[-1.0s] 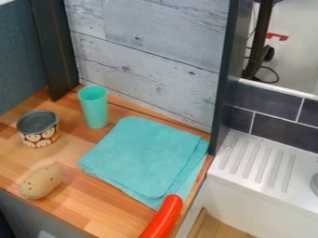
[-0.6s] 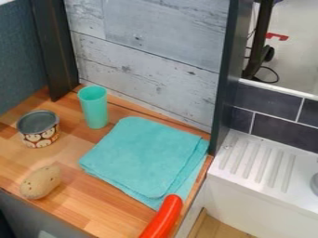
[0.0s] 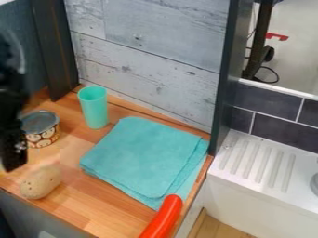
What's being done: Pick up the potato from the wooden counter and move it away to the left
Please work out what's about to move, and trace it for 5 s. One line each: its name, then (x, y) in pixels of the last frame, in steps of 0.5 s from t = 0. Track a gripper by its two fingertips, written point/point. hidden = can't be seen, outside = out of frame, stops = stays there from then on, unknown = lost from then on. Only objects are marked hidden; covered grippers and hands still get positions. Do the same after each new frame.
tan potato: (41, 182) (41, 182) (41, 182) (41, 181) (42, 176) hidden hidden hidden hidden hidden (0, 140)
black robot gripper: (15, 168)/(0, 148) (34, 173)/(6, 153) (46, 189)/(23, 169) (49, 200)/(28, 181) (46, 193)/(30, 178) (10, 170)/(0, 156) outside outside outside outside outside

